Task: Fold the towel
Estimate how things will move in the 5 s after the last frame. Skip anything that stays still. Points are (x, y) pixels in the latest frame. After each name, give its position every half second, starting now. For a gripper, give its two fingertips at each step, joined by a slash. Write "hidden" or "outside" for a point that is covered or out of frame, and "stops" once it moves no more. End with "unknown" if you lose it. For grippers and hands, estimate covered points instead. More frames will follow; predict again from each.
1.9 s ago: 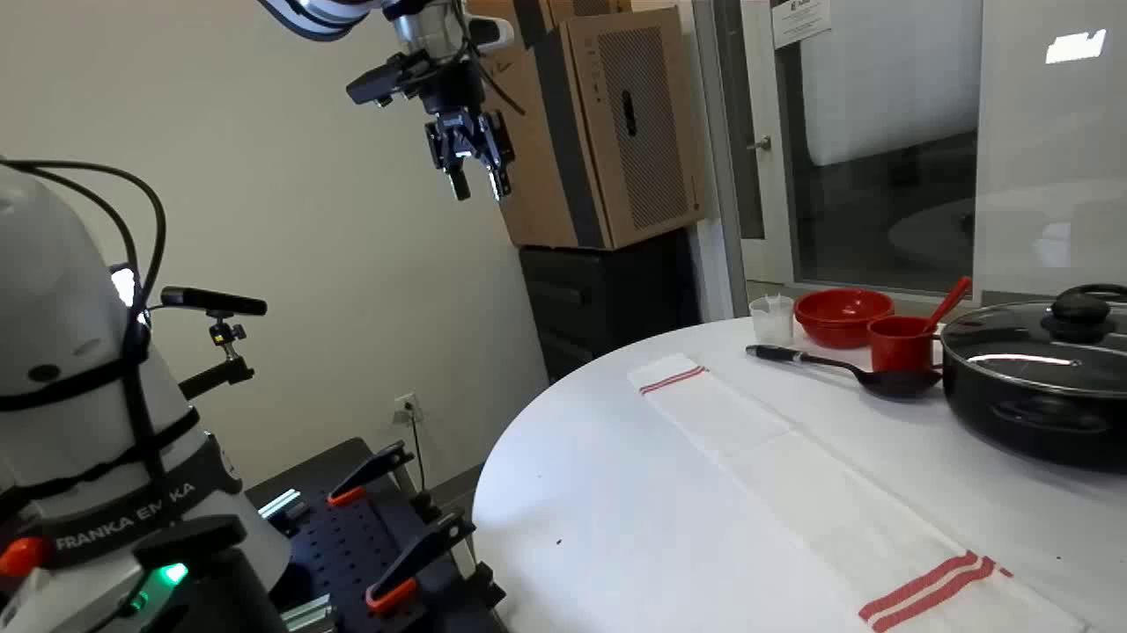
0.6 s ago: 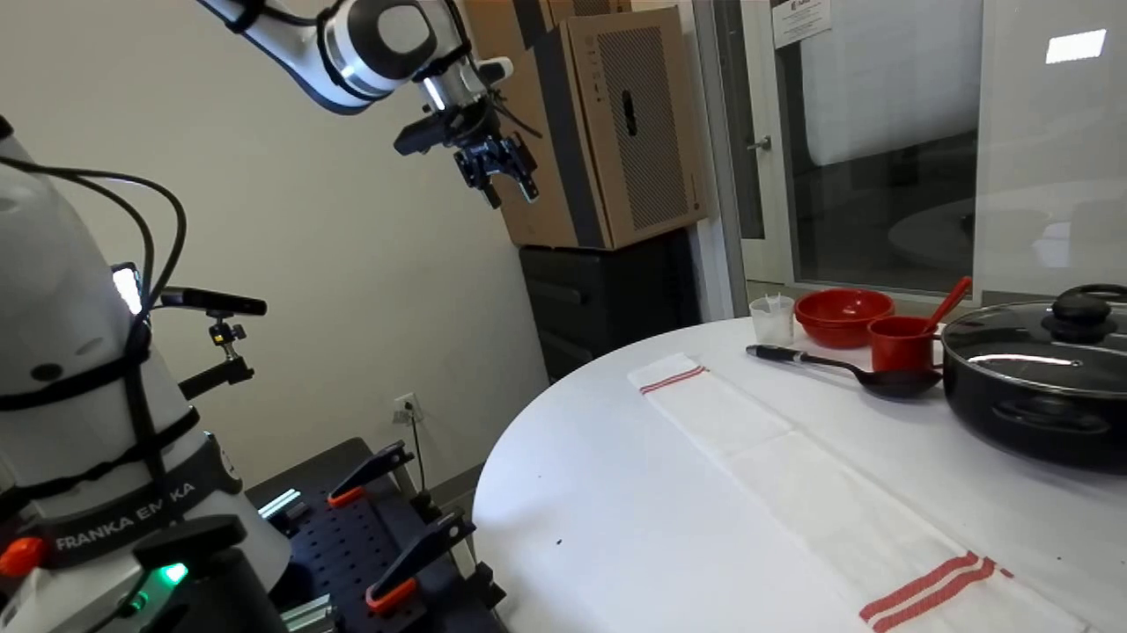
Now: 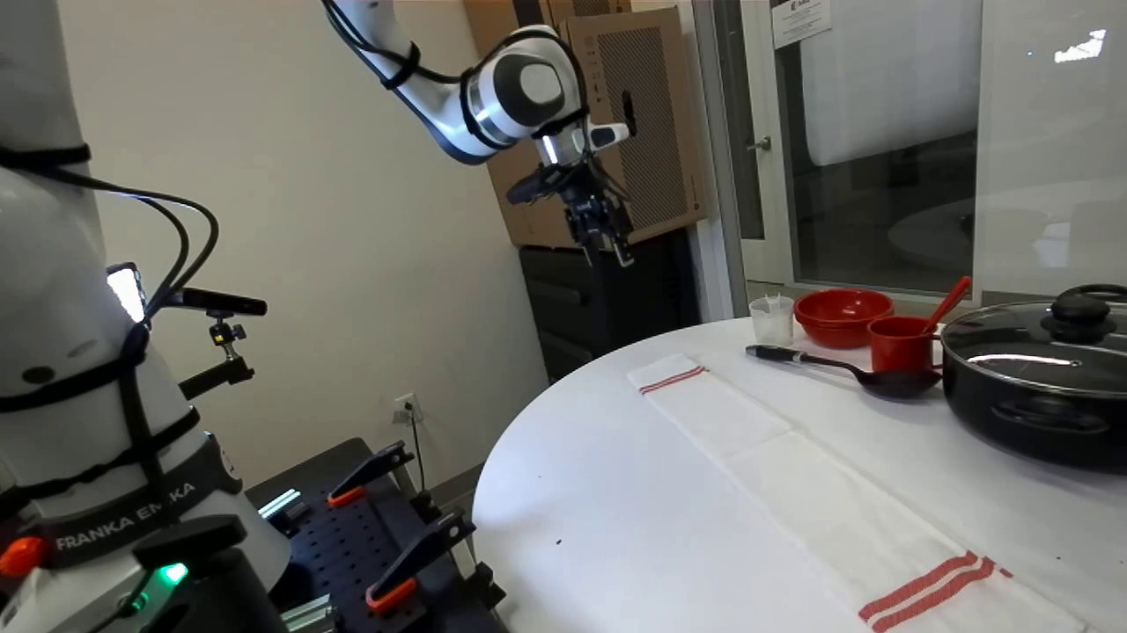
gripper: (628, 263)/(599, 264) (642, 295)/(613, 295) (640, 307)/(612, 306) (645, 305)/(617, 306) (641, 325)/(614, 331) (652, 337)/(626, 346) (653, 357)/(628, 367) (652, 368)/(626, 380) (635, 365)/(609, 377) (641, 349)/(615, 361) (642, 342)/(616, 355)

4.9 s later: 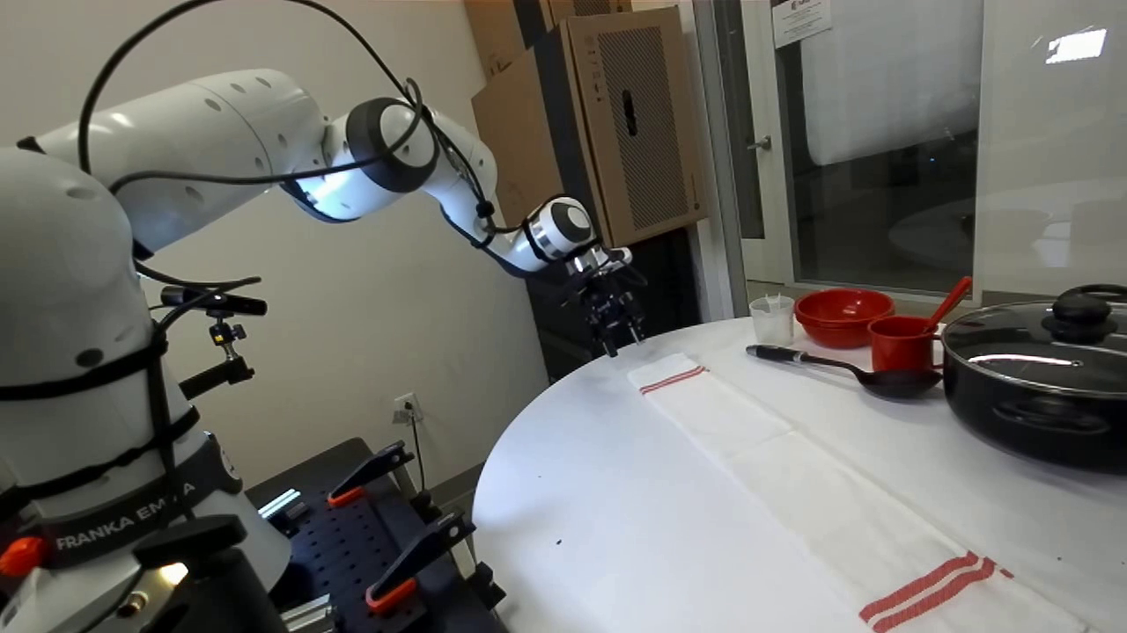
white towel with red stripes: (828, 498) (828, 498) (828, 498) (828, 498) (828, 498) (818, 492) (785, 473) (737, 431) (727, 408) (729, 415) (733, 418)
gripper: (642, 341)/(616, 354) (646, 345)/(621, 358) (646, 352)/(624, 364) (652, 359)/(626, 373) (650, 369)/(635, 376) (642, 376)/(640, 377) (633, 338)/(632, 338) (641, 279)/(639, 279) (659, 254)/(657, 253) (662, 280)/(661, 279) (678, 294)/(678, 292)

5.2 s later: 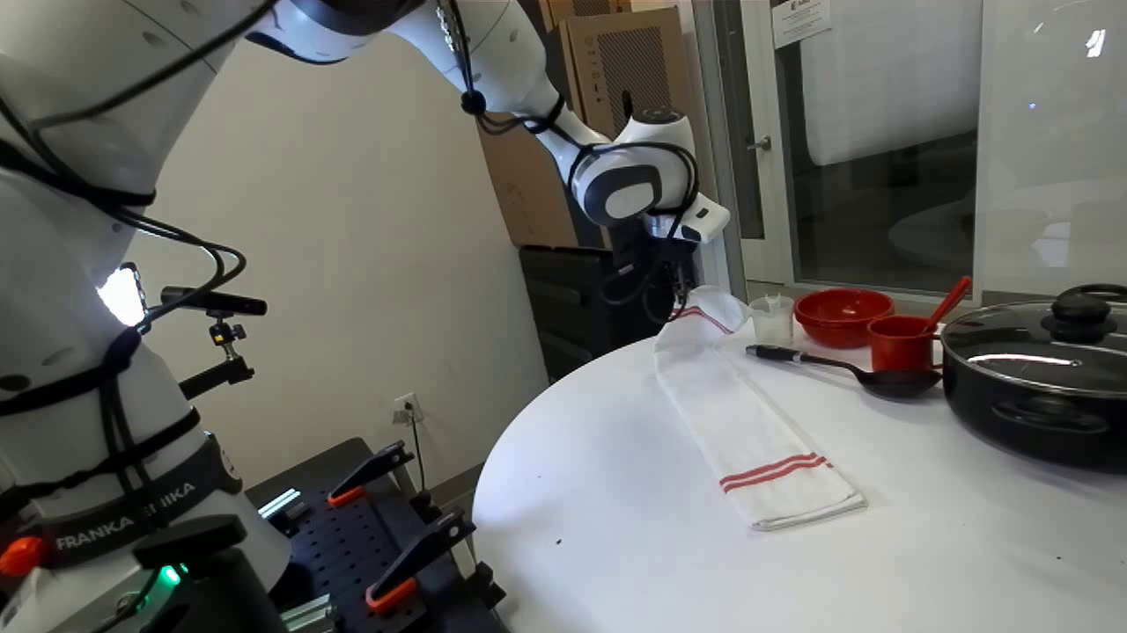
white towel with red stripes: (734, 418) (736, 422) (741, 426) (742, 441) (743, 446) (738, 387) (733, 335) (721, 337) (701, 360) (703, 395) (725, 412)
gripper: (681, 302)/(681, 300) (678, 308)/(678, 306) (686, 301)/(686, 299) (651, 384)/(651, 381) (619, 380)/(619, 378) (656, 271)/(656, 270) (666, 179)/(665, 179) (648, 172)/(647, 173) (619, 177)/(618, 179) (628, 241)/(627, 242) (666, 289)/(665, 290)

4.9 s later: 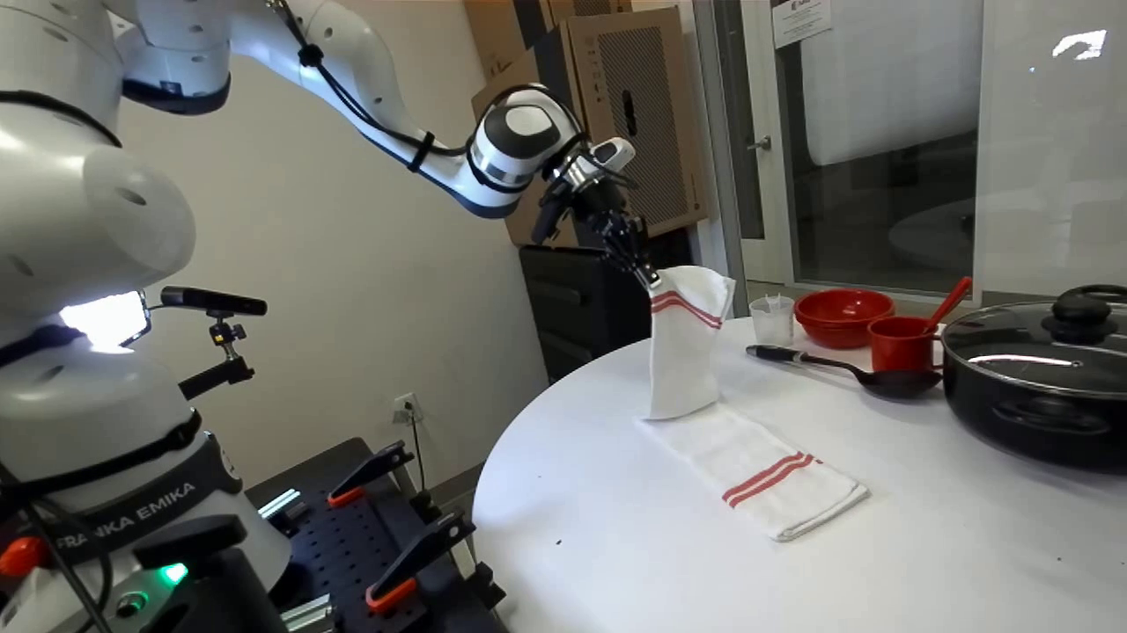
white towel with red stripes: (720, 413) (738, 410) (744, 420) (750, 429) (746, 450) (743, 469) stops
gripper: (655, 284)/(654, 285) (694, 291)/(693, 292) (705, 321)/(704, 322) (717, 338)/(716, 339) (731, 341)/(722, 351) (738, 324)/(712, 353) (702, 310)/(672, 324) (629, 323)/(605, 324) (635, 351)/(615, 350) (668, 370)/(647, 369) (679, 382)/(659, 382)

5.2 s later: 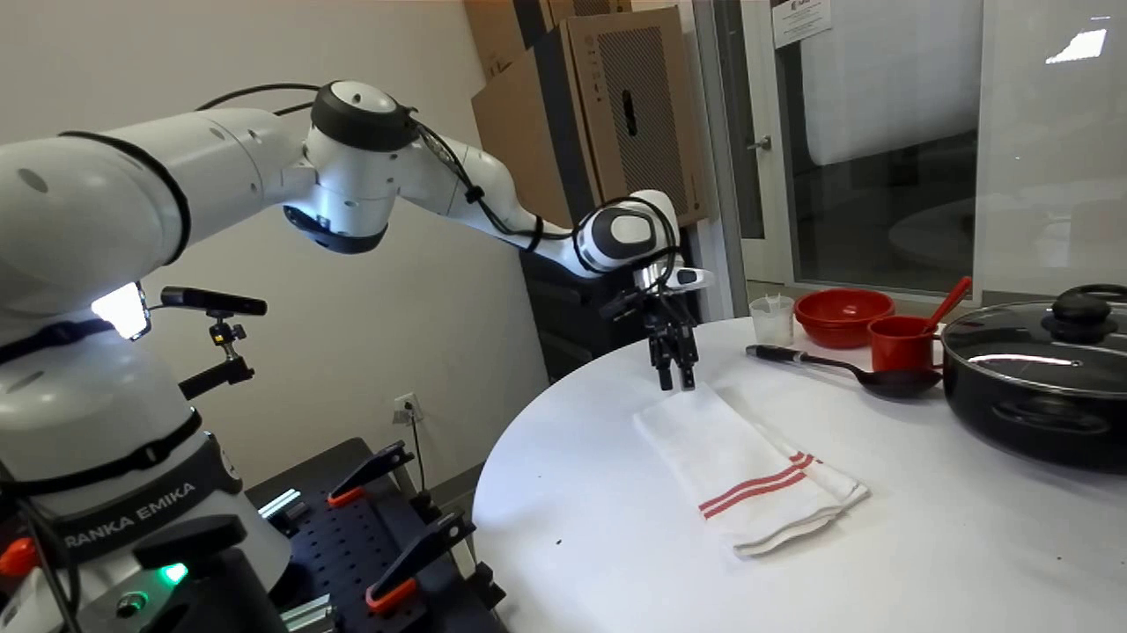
white towel with red stripes: (743, 469) (743, 469) (743, 470) (743, 471) (738, 465) (729, 453) (720, 441) (675, 400) (659, 385) (671, 376) (681, 379)
gripper: (686, 390)/(666, 390) (692, 400)/(677, 400) (680, 389)/(668, 389) (677, 389)/(661, 390) (685, 396)/(670, 398) (676, 403)/(673, 403) (661, 383)/(660, 383) (623, 352)/(622, 352) (614, 331)/(613, 331) (658, 313)/(657, 314) (676, 325)/(674, 326)

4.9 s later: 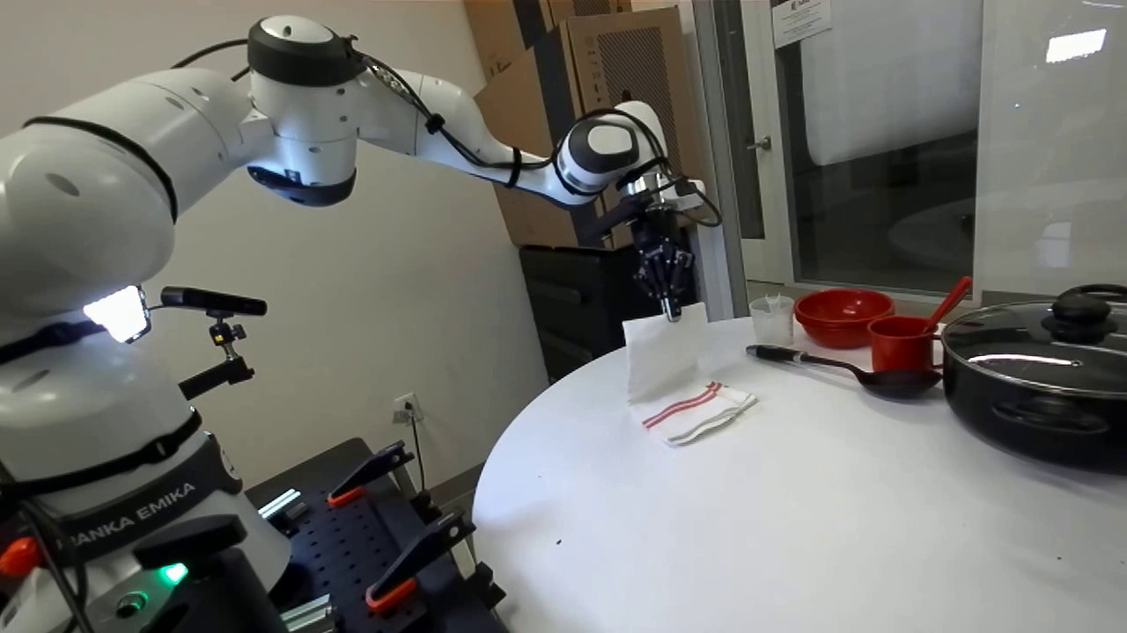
gripper: (673, 320)/(671, 320) (685, 342)/(684, 342) (692, 338)/(691, 339) (675, 326)/(674, 327) (635, 323)/(633, 324) (617, 318)/(616, 319) (612, 315)/(610, 315) (667, 326)/(666, 326) (691, 335)/(689, 336) (664, 318)/(662, 319) (640, 303)/(638, 304)

